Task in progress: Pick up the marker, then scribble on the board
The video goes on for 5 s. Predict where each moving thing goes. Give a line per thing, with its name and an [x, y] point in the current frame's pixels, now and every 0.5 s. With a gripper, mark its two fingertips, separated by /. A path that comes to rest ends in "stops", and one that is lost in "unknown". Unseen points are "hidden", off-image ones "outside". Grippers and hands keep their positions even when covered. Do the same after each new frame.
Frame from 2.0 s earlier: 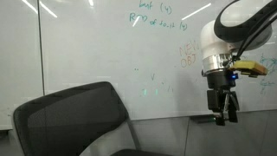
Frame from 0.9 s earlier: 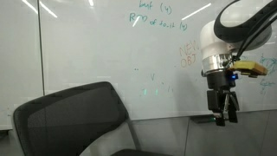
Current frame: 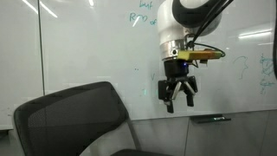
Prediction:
gripper: [190, 106]/[172, 112] [175, 107]/[156, 113] [172, 113]/[154, 120] [169, 110]/[151, 118] [169, 109]/[151, 116] [167, 113]/[150, 120] [161, 130]/[144, 139] [166, 141]/[148, 151] [176, 152]/outside outside outside

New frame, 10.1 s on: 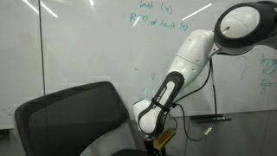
orange and white marker: hidden hidden hidden hidden [176, 149] [180, 138] [187, 134] [184, 122] [179, 109] [174, 99] [169, 88]
gripper: outside outside outside outside [173, 145]/[170, 147] [177, 134]/[174, 135] [185, 130]/[182, 131] [187, 122]/[183, 123] [180, 108]/[176, 108] [176, 95]/[172, 94] [171, 88]/[168, 87]

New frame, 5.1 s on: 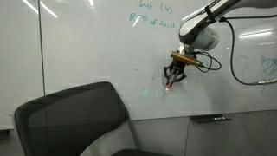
orange and white marker: [168, 87] [164, 84] [162, 82] [159, 86] [160, 87] [162, 85] [167, 87] [175, 90] [178, 87] [174, 86] [169, 84]
gripper: [171, 87]/[167, 86] [168, 82]/[165, 81] [164, 81]/[161, 80] [161, 86]/[159, 85] [163, 87]/[160, 86] [163, 84]/[161, 83] [166, 85]/[163, 84] [175, 90]/[173, 90] [178, 87]/[175, 86] [178, 85]/[176, 85] [171, 85]/[168, 84]

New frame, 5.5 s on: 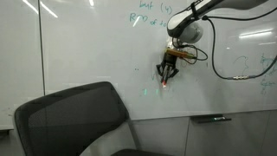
orange and white marker: [164, 83] [162, 82] [159, 82] [157, 87] [167, 100] [180, 115] hidden hidden hidden hidden hidden
gripper: [165, 84]/[162, 83] [163, 81]/[160, 81] [161, 81]/[158, 80] [159, 86]/[156, 86] [165, 92]/[162, 92] [180, 113]/[176, 114] [178, 139]/[174, 141] outside outside outside outside

